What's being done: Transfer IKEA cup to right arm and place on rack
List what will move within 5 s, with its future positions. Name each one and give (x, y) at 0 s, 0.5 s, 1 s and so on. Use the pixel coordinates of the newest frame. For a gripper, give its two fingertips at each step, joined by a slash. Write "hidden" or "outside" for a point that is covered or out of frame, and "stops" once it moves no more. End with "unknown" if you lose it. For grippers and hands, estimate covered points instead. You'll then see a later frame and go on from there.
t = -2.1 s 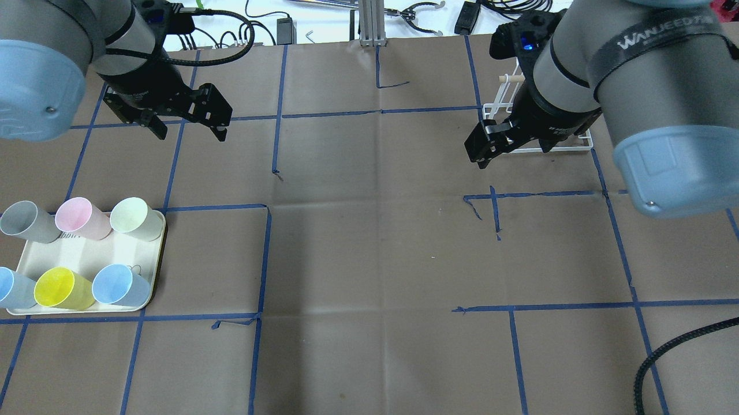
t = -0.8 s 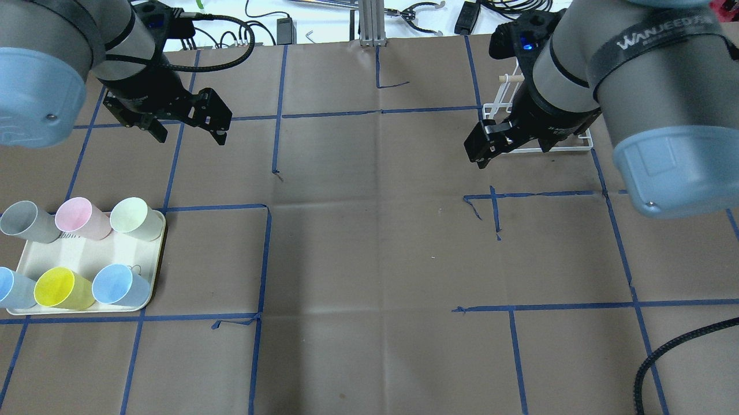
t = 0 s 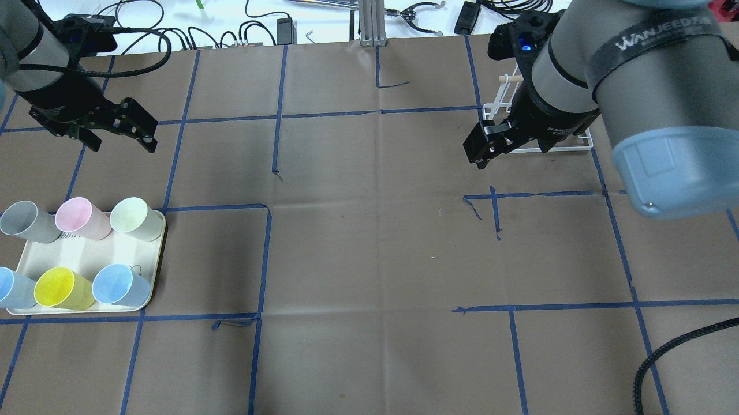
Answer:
white cup: (136, 219) (136, 219) (136, 219) (136, 219) (136, 219) (135, 219) (128, 219) (108, 194) (99, 150) (116, 99) (183, 37)
robot's left gripper: (101, 148)/(152, 149) (87, 167)/(136, 169) (107, 191)/(151, 192) (126, 212)/(167, 212) (124, 220)/(164, 219) (126, 219)/(156, 218) (139, 215)/(140, 215) (122, 192)/(123, 192) (93, 136)/(94, 137) (125, 92)/(126, 92) (186, 34)/(187, 35)
robot's right gripper: (480, 162)/(537, 148) (480, 163)/(537, 149) (480, 164)/(537, 150) (477, 164)/(533, 150) (473, 162)/(529, 154) (462, 151)/(518, 148) (450, 106)/(504, 119) (433, 76)/(476, 111) (425, 91)/(448, 139) (420, 110)/(436, 158) (417, 100)/(431, 150)

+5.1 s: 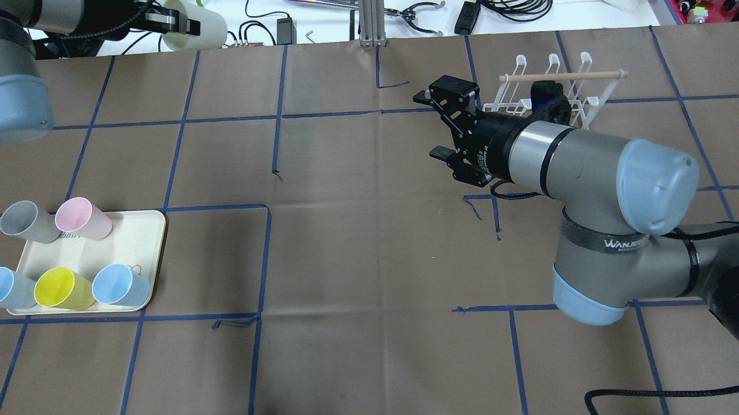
white cup: (194, 27) (243, 31) (283, 51) (318, 60) (347, 69) (355, 73) stops
robot's left gripper: (196, 29)/(197, 29) (245, 39)/(246, 39) (286, 68)/(287, 68) (326, 73)/(327, 74) (354, 89)/(355, 90) (360, 91)/(361, 92) stops
robot's right gripper: (418, 98)/(432, 148) (423, 95)/(436, 145) (410, 93)/(421, 142) (400, 89)/(412, 138) (399, 83)/(411, 131) (397, 66)/(407, 115) (383, 55)/(392, 105) (377, 49)/(386, 100) (365, 50)/(376, 101) (355, 51)/(367, 101) (354, 55)/(365, 97)

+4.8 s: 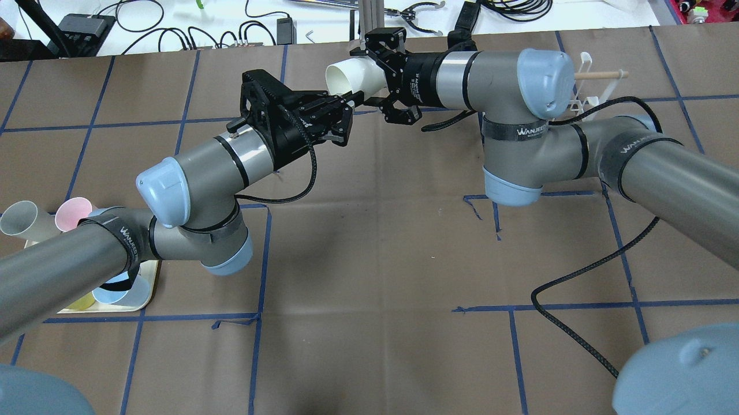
white cup: (356, 77) (359, 78) (360, 80) (360, 80) (378, 61) (437, 38) (489, 24) (514, 25) (521, 35) (520, 53) (517, 69)
robot's left gripper: (361, 95)/(362, 95) (361, 93)/(362, 94) (352, 89)/(362, 95) (325, 78)/(363, 100) (294, 82)/(334, 103) (259, 76)/(300, 91) (219, 85)/(263, 86) (221, 102)/(267, 101) (183, 133)/(237, 130) (160, 144)/(215, 140) (119, 152)/(173, 150)
robot's right gripper: (354, 53)/(366, 99) (357, 57)/(366, 94) (358, 57)/(368, 93) (359, 57)/(368, 93) (376, 34)/(386, 70) (426, 2)/(447, 27) (480, 1)/(511, 9) (508, 1)/(541, 2) (513, 16)/(546, 16) (511, 35)/(542, 35) (507, 41)/(547, 42)

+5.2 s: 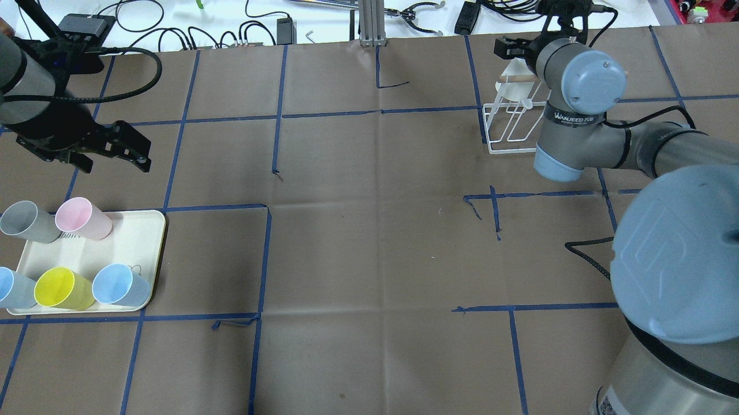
light blue cup: (121, 286) (121, 286) (121, 286) (121, 286) (120, 285) (120, 285) (113, 282) (93, 265) (63, 212) (53, 144) (104, 65)
robot's left gripper: (93, 170)/(147, 169) (57, 242)/(108, 240) (71, 265)/(119, 262) (95, 275)/(140, 272) (106, 293)/(150, 291) (111, 296)/(152, 294) (130, 293)/(136, 293) (109, 268)/(111, 268) (71, 207)/(72, 207) (59, 145)/(60, 145) (105, 58)/(106, 58)
robot's right gripper: (506, 40)/(548, 41) (506, 24)/(549, 27) (484, 8)/(527, 19) (433, 10)/(465, 42) (415, 9)/(428, 61) (413, 16)/(421, 70) (413, 19)/(421, 72) (411, 66)/(421, 115) (411, 102)/(422, 148) stops

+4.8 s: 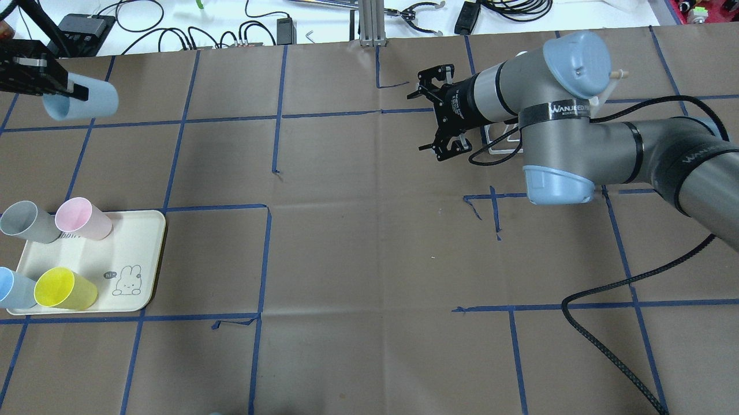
light blue cup: (81, 98) (140, 26) (205, 17) (250, 32) (295, 47) (323, 60) (330, 66) stops
robot's left gripper: (86, 95)/(87, 95) (143, 25)/(144, 25) (212, 27)/(212, 27) (273, 47)/(274, 48) (315, 67)/(316, 68) (329, 80)/(330, 81) (334, 86)/(334, 87) stops
robot's right gripper: (411, 100)/(422, 146) (411, 99)/(422, 146) (413, 96)/(424, 142) (406, 59)/(416, 107) (385, 42)/(397, 92) (369, 43)/(382, 93) (357, 40)/(369, 91) (342, 39)/(355, 89) (330, 36)/(344, 85) (328, 40)/(343, 88) (328, 45)/(338, 81)

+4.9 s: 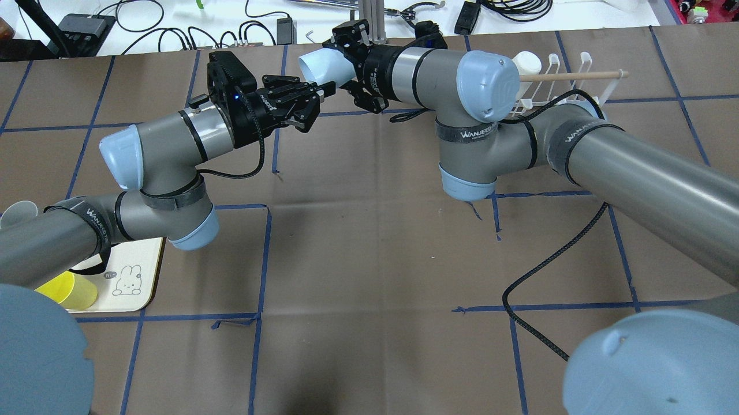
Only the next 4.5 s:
light blue cup: (328, 68) (327, 68) (327, 68) (326, 65) (360, 43) (445, 17) (533, 3) (595, 4) (600, 19) (596, 31)
robot's left gripper: (333, 84)/(335, 86) (327, 77)/(337, 86) (310, 68)/(336, 91) (270, 58)/(300, 82) (232, 48)/(265, 65) (202, 46)/(240, 51) (192, 94)/(237, 99) (161, 130)/(216, 132) (164, 142)/(221, 136) (166, 145)/(222, 139)
robot's right gripper: (328, 44)/(339, 82) (326, 45)/(337, 80) (325, 43)/(336, 78) (325, 39)/(336, 74) (357, 15)/(375, 44) outside/(464, 4) outside outside (588, 1)/outside (578, 24)/(609, 20)

